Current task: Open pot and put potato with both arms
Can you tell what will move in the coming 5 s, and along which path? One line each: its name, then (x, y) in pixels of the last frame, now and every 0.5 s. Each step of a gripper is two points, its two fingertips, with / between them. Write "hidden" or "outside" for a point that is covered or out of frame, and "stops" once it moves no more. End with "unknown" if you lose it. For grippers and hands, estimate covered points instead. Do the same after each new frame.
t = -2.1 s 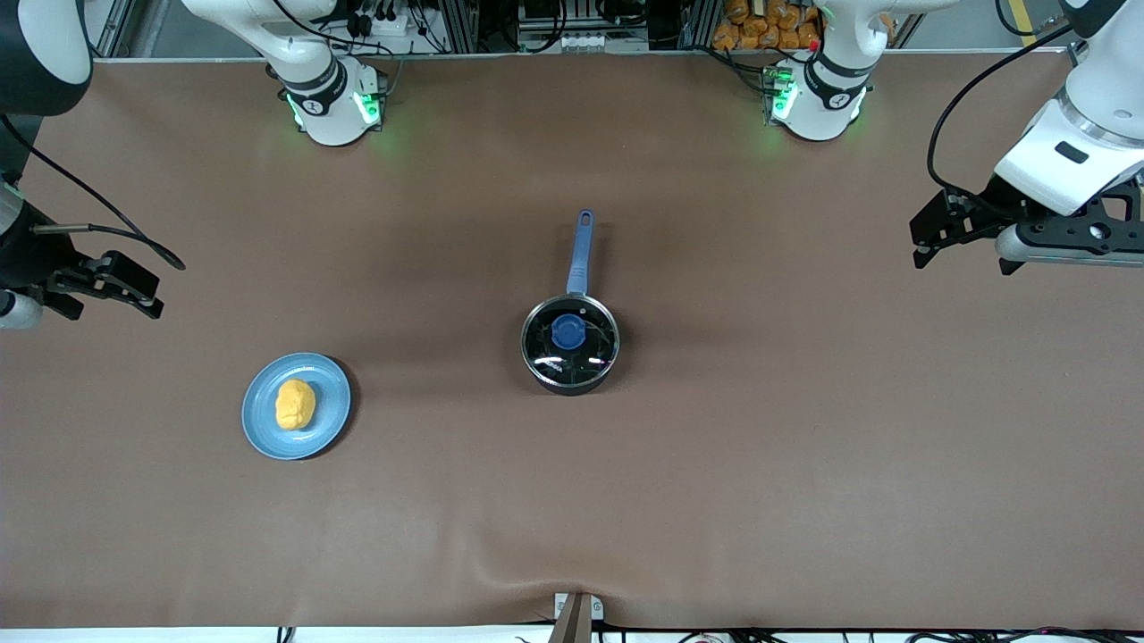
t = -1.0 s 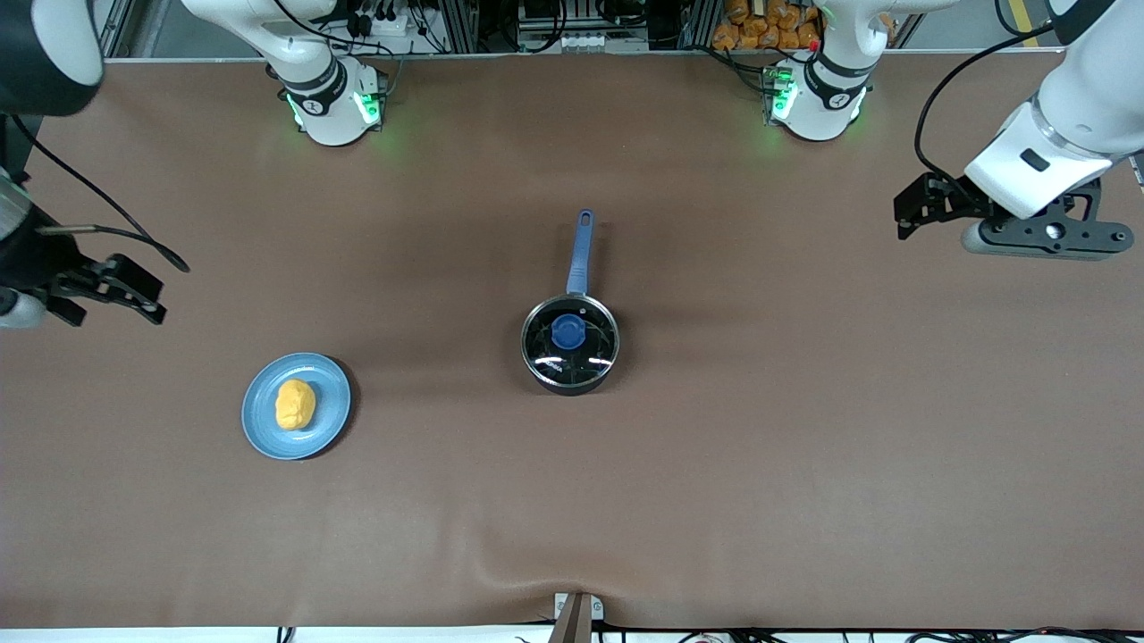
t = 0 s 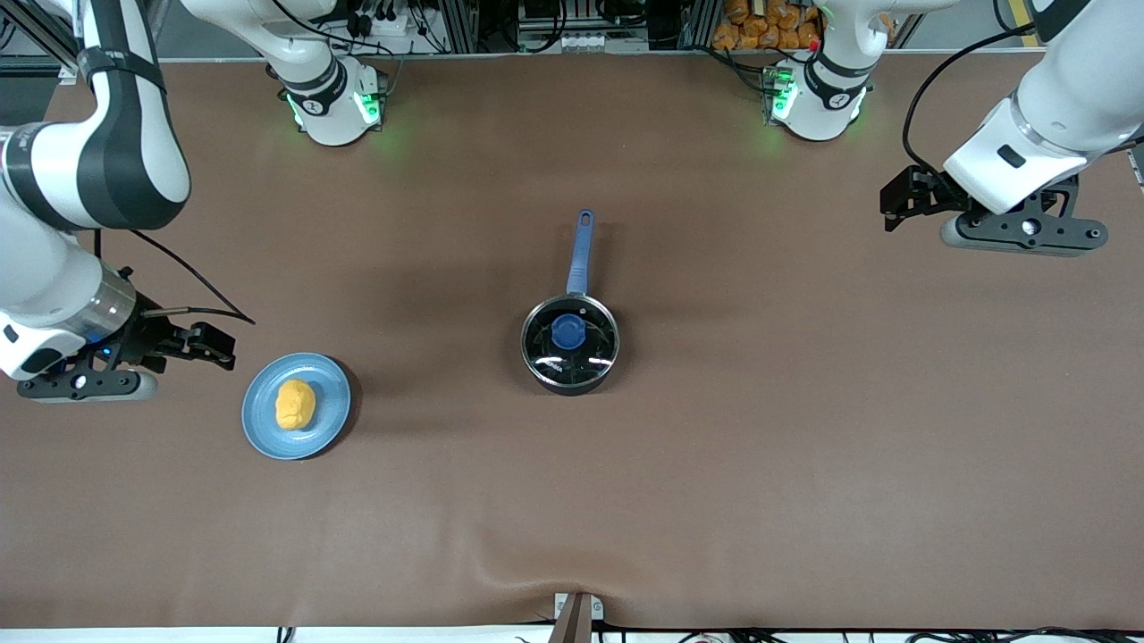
glass lid with blue knob: (570, 341) (570, 341) (570, 341) (570, 341) (570, 341) (570, 341) (570, 341) (570, 341) (569, 342) (575, 344) (626, 350)
robot's left gripper: (889, 226)/(964, 233) (872, 230)/(946, 238) (761, 254)/(827, 272) (677, 298)/(735, 313) (600, 321)/(653, 317) (551, 332)/(602, 322) (542, 337)/(592, 329) (542, 338)/(591, 331) (541, 339)/(585, 334) (549, 340)/(573, 339) (608, 340)/(633, 341)
robot's right gripper: (166, 367)/(229, 364) (180, 375)/(240, 373) (222, 405)/(277, 403) (257, 420)/(306, 418) (269, 413)/(316, 411) (267, 412)/(308, 411) (279, 411)/(305, 411) (263, 421)/(291, 418) (265, 422)/(293, 418) (276, 421)/(304, 418) (292, 419)/(319, 415)

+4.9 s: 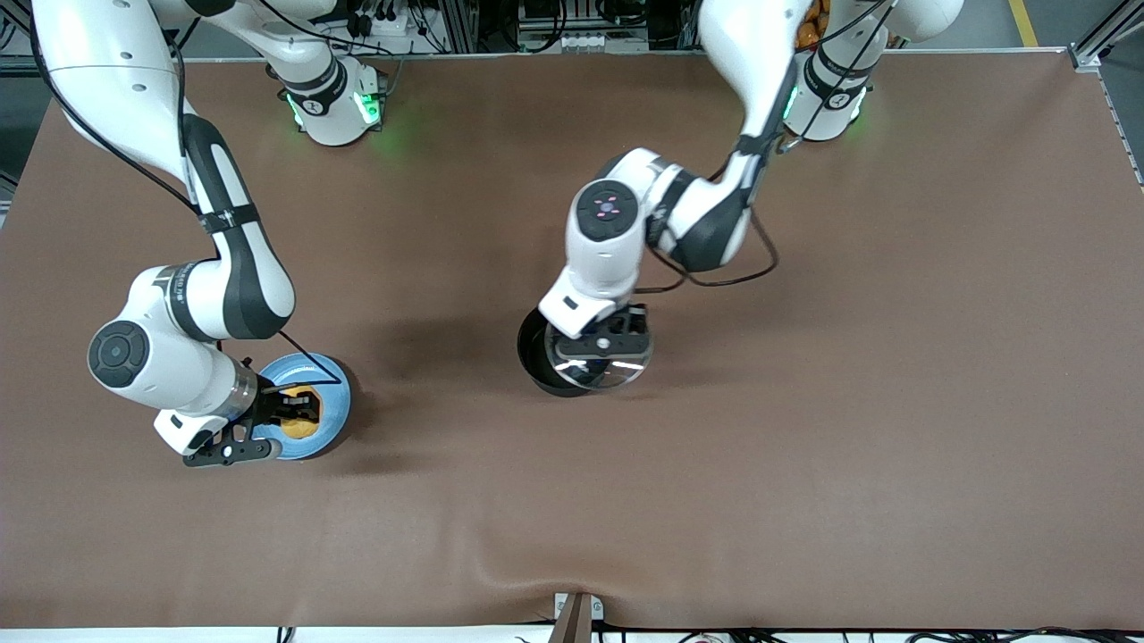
yellow potato: (298, 413) (355, 400) (431, 382) hidden hidden hidden hidden (577, 355) stops
glass lid with blue knob: (599, 347) (692, 355) (765, 354) (804, 351) stops
robot's left gripper: (582, 338)/(607, 337) (684, 348)/(709, 352) (767, 348)/(791, 354) (803, 345)/(825, 351) (802, 342)/(828, 349) (794, 346)/(842, 358) (819, 314)/(875, 325) (852, 271)/(920, 279) (881, 256)/(955, 264) (887, 250)/(962, 261) (889, 230)/(969, 240)
robot's right gripper: (286, 420)/(314, 417) (342, 410)/(369, 406) (444, 384)/(471, 382) (521, 346)/(549, 342) (555, 346)/(581, 343) (563, 353)/(589, 350) (563, 356)/(590, 354) (547, 357)/(597, 354) (451, 338)/(513, 340) (283, 336)/(351, 343) (152, 332)/(225, 333)

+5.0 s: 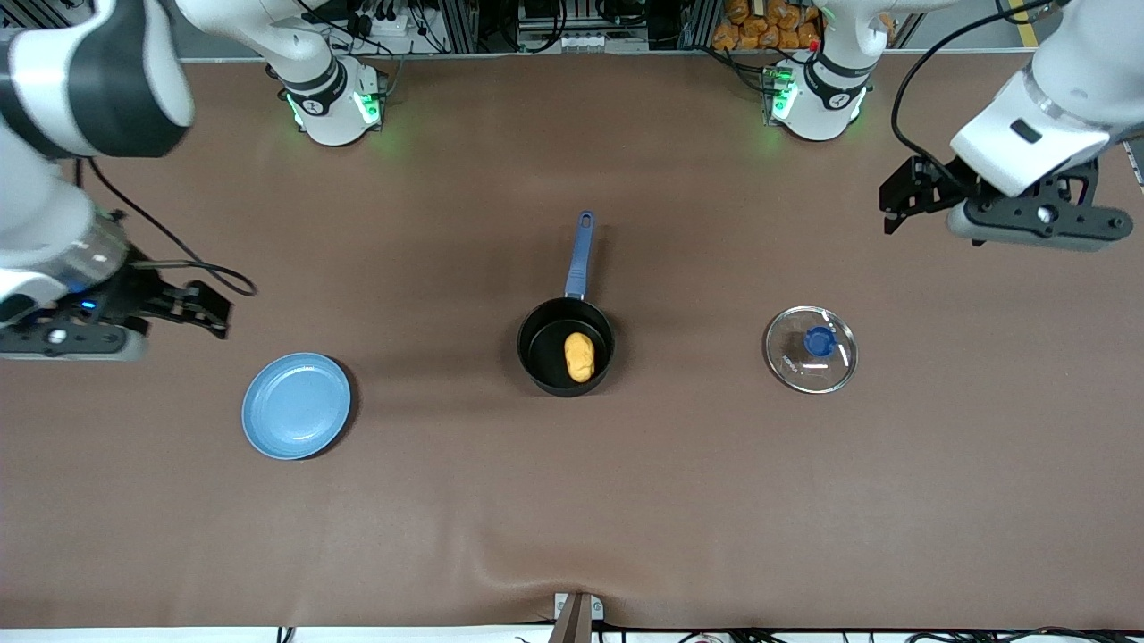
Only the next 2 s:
robot's left gripper: (889, 230)/(969, 240) (878, 205)/(958, 213) (917, 213)/(998, 217) (939, 216)/(1020, 219) (942, 216)/(1024, 219)
robot's right gripper: (152, 332)/(224, 332) (67, 306)/(140, 305) (65, 295)/(136, 293) stops

